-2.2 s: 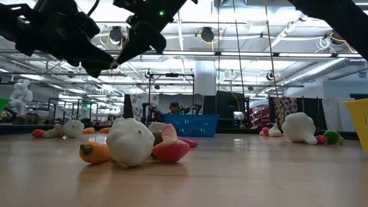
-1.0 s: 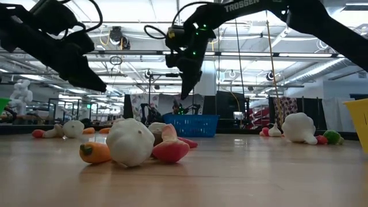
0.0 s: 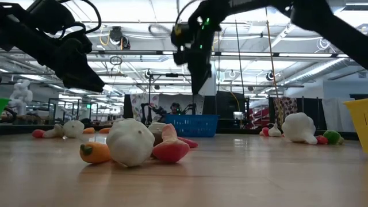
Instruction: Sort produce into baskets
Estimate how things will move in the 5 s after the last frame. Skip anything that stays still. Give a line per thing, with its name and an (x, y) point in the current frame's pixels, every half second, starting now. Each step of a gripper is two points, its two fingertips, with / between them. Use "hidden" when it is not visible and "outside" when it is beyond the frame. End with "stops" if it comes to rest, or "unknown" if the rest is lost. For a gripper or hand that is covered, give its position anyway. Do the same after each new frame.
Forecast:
white garlic bulb: (130, 143) (130, 143) (130, 143) (130, 143) (130, 143) (130, 143) (130, 143) (130, 143) (130, 143) (130, 143) (78, 144)
orange chili pepper: (97, 152) (97, 152) (97, 152) (97, 152) (97, 152) (97, 152) (97, 152) (97, 152) (97, 152) (97, 152) (62, 151)
brown-capped toy mushroom: (154, 144) (154, 144) (154, 144) (154, 144) (154, 144) (154, 144) (154, 144) (154, 144) (154, 144) (154, 144) (143, 145)
robot's right gripper: (193, 91)/(194, 92) (188, 33)/(186, 39) (155, 42)/(145, 49) (155, 43)/(134, 61) (163, 98)/(144, 107) (169, 111)/(157, 113) (171, 116)/(161, 118) (170, 127)/(168, 125) (167, 127)/(176, 126) (155, 124)/(170, 125) (152, 155)/(168, 151)

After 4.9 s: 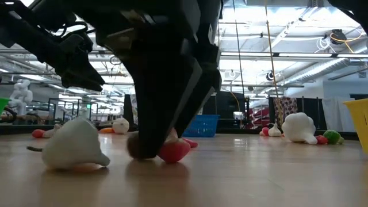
red-capped toy mushroom: (172, 145) (178, 145) (179, 145) (188, 126) (197, 106) (184, 76) (187, 89) hidden hidden hidden hidden
white garlic bulb: (74, 145) (95, 141) (86, 141) stops
orange chili pepper: (64, 151) (52, 151) stops
robot's left gripper: (102, 89)/(104, 83) (102, 89)/(104, 83) (102, 89)/(104, 83) (102, 89)/(104, 83) (102, 89)/(104, 83) (102, 89)/(104, 83) (102, 89)/(104, 83) (102, 89)/(104, 83) (103, 88)/(105, 81) (120, 62)/(118, 51) (133, 52)/(131, 41)
robot's right gripper: (151, 155)/(167, 151) (168, 157)/(181, 151) (165, 156)/(179, 149) (167, 172)/(180, 165) (192, 136)/(193, 134) (171, 80)/(174, 80) (183, 96)/(186, 97) (185, 98)/(191, 99) (218, 79)/(221, 80) (247, 76)/(251, 79) (258, 87)/(263, 90)

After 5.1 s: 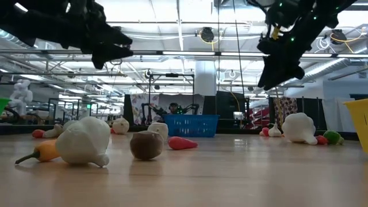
red-capped toy mushroom: (265, 132) (265, 132) (265, 132) (265, 132) (265, 132) (265, 131) (258, 122) (223, 98) (209, 93) (200, 89) hidden
robot's left gripper: (133, 54)/(132, 43) (135, 58)/(135, 51) (135, 58)/(135, 51) (135, 58)/(135, 51) (135, 58)/(135, 51) (135, 58)/(135, 51) (135, 58)/(135, 51) (137, 52)/(137, 44) (139, 42)/(138, 34) (140, 42)/(139, 35) (139, 43)/(138, 37)
robot's right gripper: (259, 89)/(264, 91) (266, 121)/(273, 122) (263, 125)/(269, 126) (262, 127)/(269, 128) (261, 138)/(268, 138) (262, 138)/(268, 138) (255, 125)/(257, 126) (212, 91)/(214, 93) (203, 90)/(206, 90) (195, 96)/(199, 98) (196, 96)/(202, 99)

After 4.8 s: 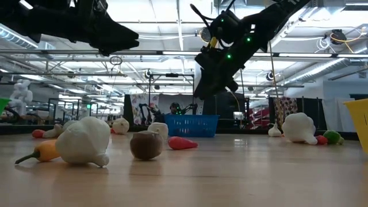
green toy broccoli: (333, 137) (333, 137) (333, 137) (333, 137) (333, 137) (330, 132) (319, 107) (206, 58) (191, 78) (191, 86) hidden
robot's left gripper: (139, 43)/(138, 37) (139, 45)/(138, 39) (139, 46)/(138, 40) stops
robot's right gripper: (194, 97)/(199, 100) (236, 88)/(240, 94) (341, 103)/(336, 104) (350, 133)/(341, 130) (339, 146)/(330, 142) (332, 143)/(328, 140) (315, 111)/(314, 110) (198, 59)/(200, 59) (187, 80)/(189, 81) (186, 88)/(188, 89) (184, 87)/(191, 89)

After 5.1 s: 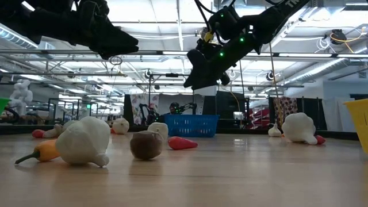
robot's right gripper: (183, 87)/(190, 89) (164, 77)/(167, 82) (135, 107)/(142, 110) (143, 126)/(153, 129) (150, 133)/(161, 133) (159, 139)/(170, 139) (154, 136)/(163, 133) (154, 145)/(162, 141) (161, 137)/(164, 136) (177, 93)/(180, 93) (187, 103)/(191, 102)

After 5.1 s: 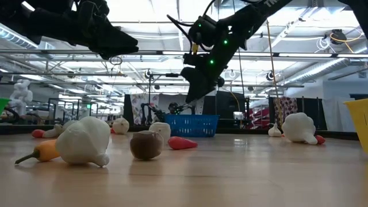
brown-capped toy mushroom: (147, 145) (147, 145) (147, 145) (147, 145) (147, 145) (147, 145) (147, 145) (148, 145) (151, 145) (163, 101) (175, 57)
robot's left gripper: (139, 49)/(137, 43) (139, 49)/(137, 43) (139, 48)/(138, 42) (140, 36)/(137, 27) (139, 34)/(135, 25) (137, 42)/(133, 34) (132, 56)/(127, 50) stops
robot's right gripper: (187, 103)/(191, 102) (178, 93)/(185, 96) (161, 64)/(170, 76) (118, 23)/(134, 47) (99, 20)/(117, 46) (97, 17)/(112, 42) (95, 107)/(106, 112) (134, 155)/(138, 146) (138, 156)/(141, 148) (137, 103)/(138, 104) (167, 58)/(168, 61)

